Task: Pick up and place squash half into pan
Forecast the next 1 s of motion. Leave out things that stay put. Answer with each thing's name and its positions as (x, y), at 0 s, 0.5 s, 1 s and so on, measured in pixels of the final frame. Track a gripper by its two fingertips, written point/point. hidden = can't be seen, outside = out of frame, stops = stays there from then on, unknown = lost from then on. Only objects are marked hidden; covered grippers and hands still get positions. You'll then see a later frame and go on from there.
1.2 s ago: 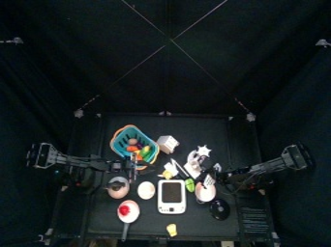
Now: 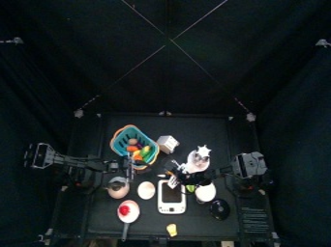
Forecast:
yellow squash half: (168, 174) (148, 194) (131, 210)
left gripper: (152, 167)/(152, 165) (143, 161)/(143, 156) (142, 160)/(142, 156)
right gripper: (165, 174)/(170, 172) (146, 197)/(148, 191) (130, 213)/(132, 207)

